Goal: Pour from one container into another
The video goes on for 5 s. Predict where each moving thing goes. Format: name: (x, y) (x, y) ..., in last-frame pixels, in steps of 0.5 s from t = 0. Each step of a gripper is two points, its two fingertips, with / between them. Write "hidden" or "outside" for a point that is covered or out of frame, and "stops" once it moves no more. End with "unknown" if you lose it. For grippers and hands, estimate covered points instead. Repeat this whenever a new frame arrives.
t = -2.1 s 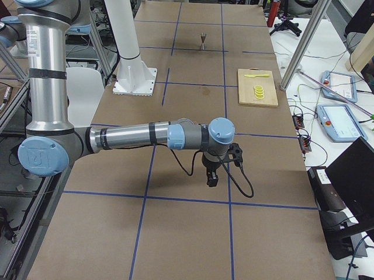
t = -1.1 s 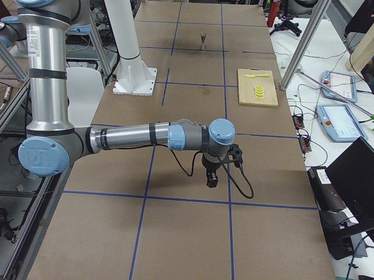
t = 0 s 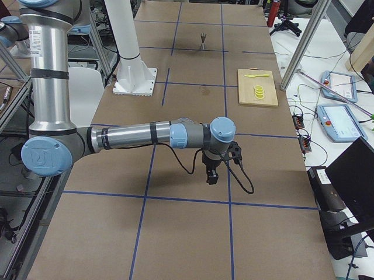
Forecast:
robot's left gripper: outside/(209, 0) outside/(212, 1) (216, 6)/(213, 10) (210, 18)/(208, 22) (203, 29)/(202, 32) (198, 34)/(197, 37) (198, 36)/(197, 41) (199, 40)/(197, 46) (200, 41)/(198, 47) stops
robot's right gripper: (204, 163)/(208, 181) (206, 158)/(210, 177) (205, 155)/(209, 174) stops

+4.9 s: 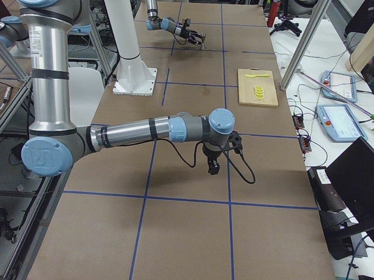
robot's left gripper: (202, 41)/(201, 47) (202, 41)/(201, 47) (202, 41)/(202, 47) (203, 42)/(203, 48) (205, 44)/(205, 47) (206, 45)/(205, 46) (207, 42)/(207, 43) (207, 44)/(207, 46) (208, 46)/(207, 48) (208, 50)/(207, 51) (208, 51)/(207, 52)
robot's right gripper: (205, 153)/(210, 171) (206, 153)/(212, 171) (207, 155)/(213, 173) (207, 156)/(213, 174) (207, 156)/(213, 174) (207, 155)/(213, 173) (207, 155)/(213, 173) (208, 154)/(214, 172) (211, 151)/(217, 168) (214, 139)/(217, 156) (208, 123)/(209, 138)

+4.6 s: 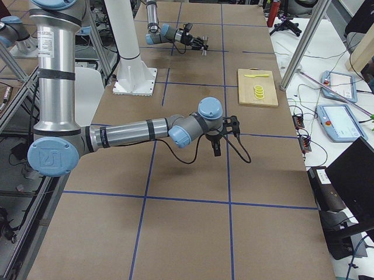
robot's right gripper: (214, 136)/(217, 153) (207, 120)/(207, 136) (197, 107)/(196, 121) (187, 104)/(187, 117) (187, 112)/(187, 124) (188, 116)/(187, 127) (188, 119)/(187, 131) (188, 123)/(188, 134) (190, 123)/(189, 134) (192, 122)/(192, 133) (194, 122)/(194, 133)

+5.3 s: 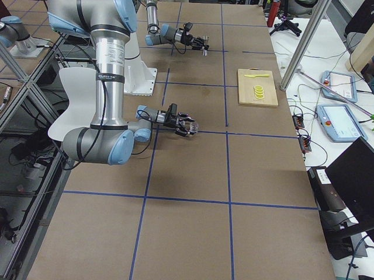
steel jigger: (205, 45) (205, 45) (205, 45) (205, 45) (206, 45) (205, 46) (204, 47) (204, 51) (203, 54) (201, 56) (199, 59)
small clear glass cup: (194, 128) (194, 128) (194, 127) (194, 127) (195, 126) (196, 117) (197, 104) (195, 93) (193, 80) (193, 67) (193, 54)
robot's left gripper: (208, 50)/(208, 52) (208, 50)/(208, 52) (208, 50)/(208, 52) (209, 50)/(208, 51) (209, 50)/(208, 51) (209, 50)/(208, 51) (208, 52)/(207, 53) (207, 57)/(205, 58) (206, 60)/(204, 62) (203, 64)/(201, 65) (201, 65)/(199, 66)
robot's right gripper: (195, 122)/(194, 134) (195, 123)/(195, 134) (196, 123)/(195, 134) (196, 125)/(195, 135) (197, 127)/(197, 133) (199, 115)/(200, 121) (200, 104)/(201, 110) (199, 92)/(201, 97) (193, 81)/(195, 85) (188, 66)/(190, 70) (188, 58)/(191, 60)

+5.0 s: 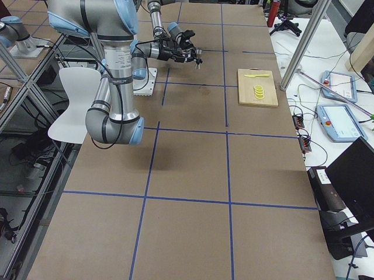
robot's right gripper: (188, 58)/(191, 60) (195, 56)/(197, 58) (198, 55)/(200, 56) stops

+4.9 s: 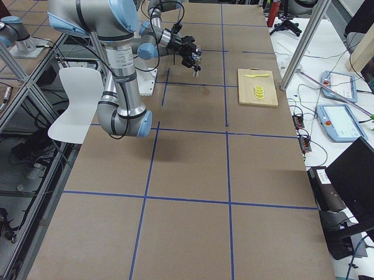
steel jigger: (196, 66) (196, 66) (196, 66) (196, 66) (196, 66) (195, 66) (196, 64) (200, 59) (203, 53) (206, 46) (207, 37)
robot's left gripper: (199, 72)/(197, 73) (199, 73)/(197, 73) (199, 72)/(197, 73) (199, 73)/(196, 73) (198, 73)/(196, 74) (198, 73)/(196, 73) (198, 72)/(196, 73) (200, 70)/(198, 71) (205, 63)/(202, 64) (210, 51)/(208, 53) (210, 42)/(209, 43)
robot's right gripper: (197, 58)/(201, 55) (198, 57)/(202, 54) (198, 57)/(202, 53) (198, 57)/(202, 54) (198, 57)/(202, 53) (198, 56)/(201, 53) (198, 55)/(201, 53) (198, 53)/(201, 53) (199, 54)/(201, 56) (199, 60)/(201, 62) (200, 62)/(202, 65)

